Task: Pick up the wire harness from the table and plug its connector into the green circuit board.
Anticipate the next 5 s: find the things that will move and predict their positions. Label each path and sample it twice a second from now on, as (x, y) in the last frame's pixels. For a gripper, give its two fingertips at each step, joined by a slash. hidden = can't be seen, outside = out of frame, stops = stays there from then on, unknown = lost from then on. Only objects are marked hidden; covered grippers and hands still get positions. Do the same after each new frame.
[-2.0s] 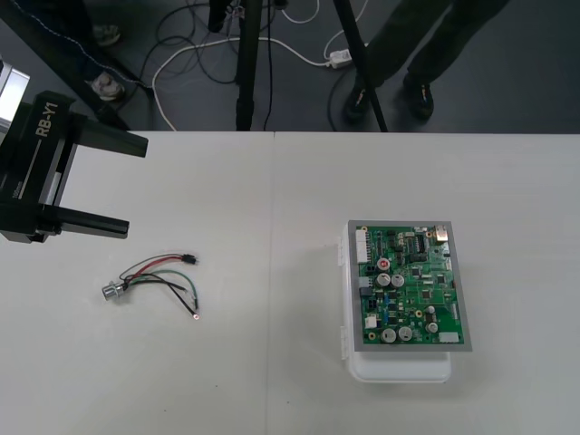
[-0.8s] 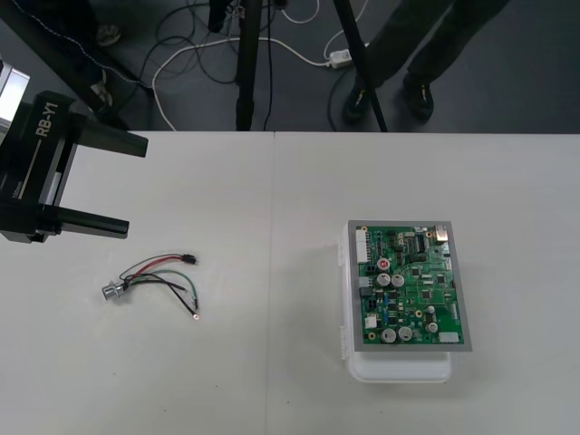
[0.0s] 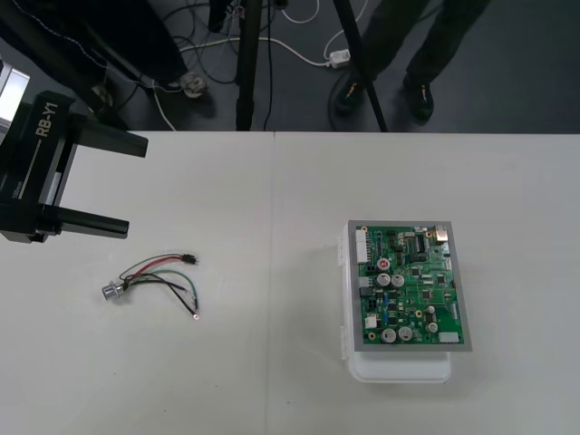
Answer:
left gripper: (146, 148)/(128, 230) (146, 148)/(128, 230) (146, 148)/(128, 230) (146, 148)/(128, 230) (146, 148)/(128, 230) (153, 166)/(136, 244) (143, 172)/(131, 245) (126, 193)/(121, 261) (128, 222)/(124, 287) (121, 244)/(131, 299) (110, 241)/(125, 290)

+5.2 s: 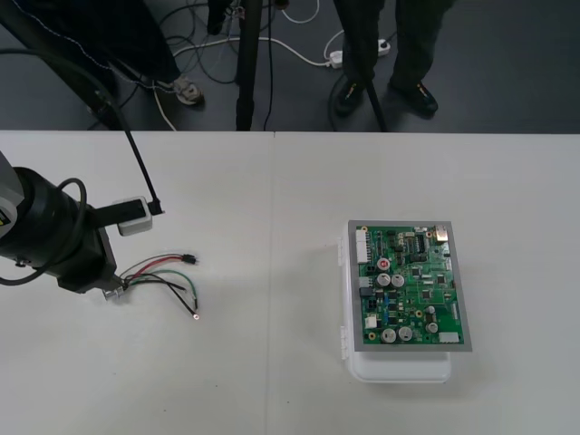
wire harness: (152, 282) (152, 282) (152, 282) (152, 282) (152, 282) (152, 282) (152, 282) (153, 283) (158, 280) (167, 264) (176, 235)
left gripper: (105, 237)/(121, 285) (109, 239)/(124, 283) (108, 252)/(121, 292) (111, 256)/(124, 295) (111, 262)/(123, 298) (109, 267)/(121, 301) (109, 273)/(121, 305) (110, 281)/(119, 303) (115, 281)/(121, 296) (123, 266)/(129, 280) (129, 246)/(137, 260)

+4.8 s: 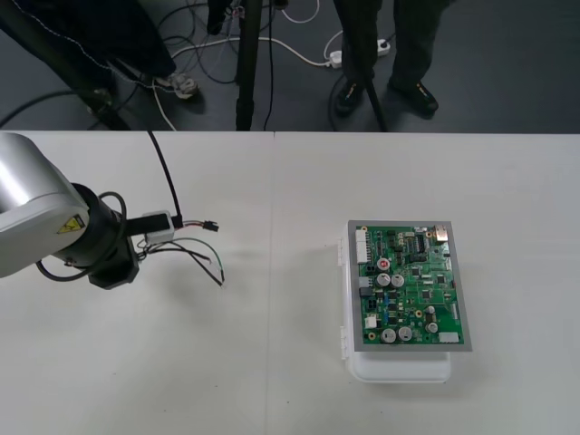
wire harness: (172, 248) (182, 214) (218, 174) (258, 117) (306, 88) (349, 88) (387, 86) (406, 76) (409, 73) (409, 73) (412, 78)
left gripper: (127, 254)/(134, 267) (131, 234)/(140, 248) (163, 203)/(175, 221) (198, 155)/(216, 179) (236, 119)/(256, 144) (272, 102)/(292, 128) (308, 95)/(328, 121) (327, 89)/(347, 115) (330, 86)/(350, 112) stops
right gripper: outside outside outside outside outside outside outside outside outside (573, 30)/(571, 42) (548, 26)/(552, 44)

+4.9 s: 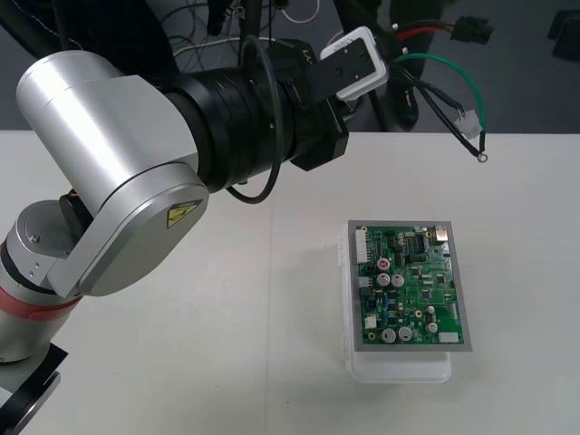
wire harness: (411, 77) (414, 82) (416, 81) (417, 80) (418, 81) (418, 83) stops
right gripper: (553, 24)/(557, 41) (529, 34)/(530, 58) (516, 37)/(511, 67) (503, 40)/(492, 77) (494, 42)/(480, 83) (492, 44)/(478, 85) (491, 46)/(477, 85) (489, 49)/(477, 83) (488, 53)/(477, 81) (486, 49)/(477, 78) (486, 42)/(477, 73)

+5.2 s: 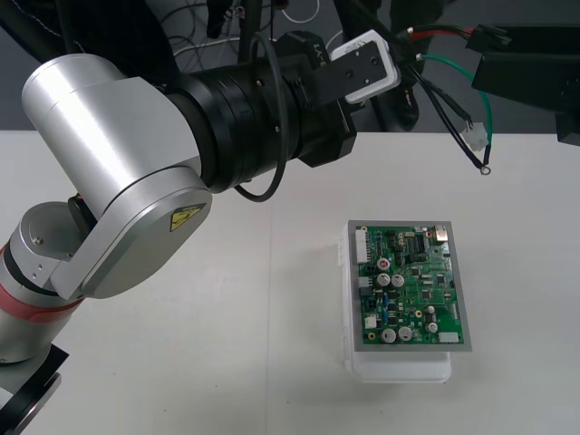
wire harness: (422, 83) (421, 83) (426, 88) (428, 103) (429, 103) (440, 136) (463, 181) (470, 189) (446, 162) (414, 140) (383, 138)
left gripper: (343, 84)/(363, 110) (343, 84)/(363, 110) (340, 76)/(369, 118) (332, 54)/(372, 136) (296, 50)/(344, 133) (246, 53)/(294, 130) (240, 62)/(268, 126) (243, 55)/(249, 115) (276, 52)/(279, 115) (359, 50)/(377, 131) (401, 49)/(426, 133)
right gripper: (486, 40)/(478, 72) (486, 44)/(481, 58) (486, 44)/(481, 58) (486, 44)/(481, 58) (488, 43)/(484, 56) (498, 80)/(493, 94) (543, 138)/(539, 151) (562, 154)/(559, 170) (543, 122)/(538, 140) (497, 90)/(490, 110) (452, 86)/(445, 111)

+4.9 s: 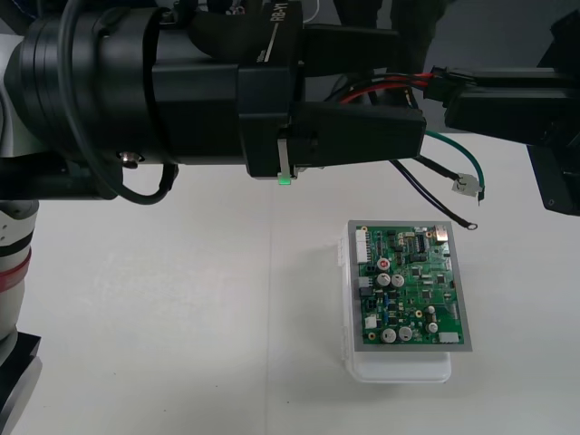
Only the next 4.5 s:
wire harness: (382, 136) (385, 145) (386, 147) (387, 149) (386, 147) (384, 141) (362, 160) (320, 216) (285, 256) (272, 272)
left gripper: (398, 48)/(423, 133) (411, 51)/(437, 134) (416, 58)/(432, 118) (420, 66)/(428, 101) (422, 68)/(427, 95) (423, 67)/(427, 95) (387, 97)/(391, 123) (325, 171)/(327, 192) (292, 225)/(295, 241) (273, 245)/(277, 259)
right gripper: (454, 85)/(448, 110) (443, 87)/(436, 114) (443, 84)/(436, 110) (443, 81)/(435, 107) (443, 80)/(435, 105) (436, 57)/(439, 141) (432, 65)/(443, 169) (465, 158)/(499, 262) (496, 203)/(518, 298) (505, 208)/(531, 309)

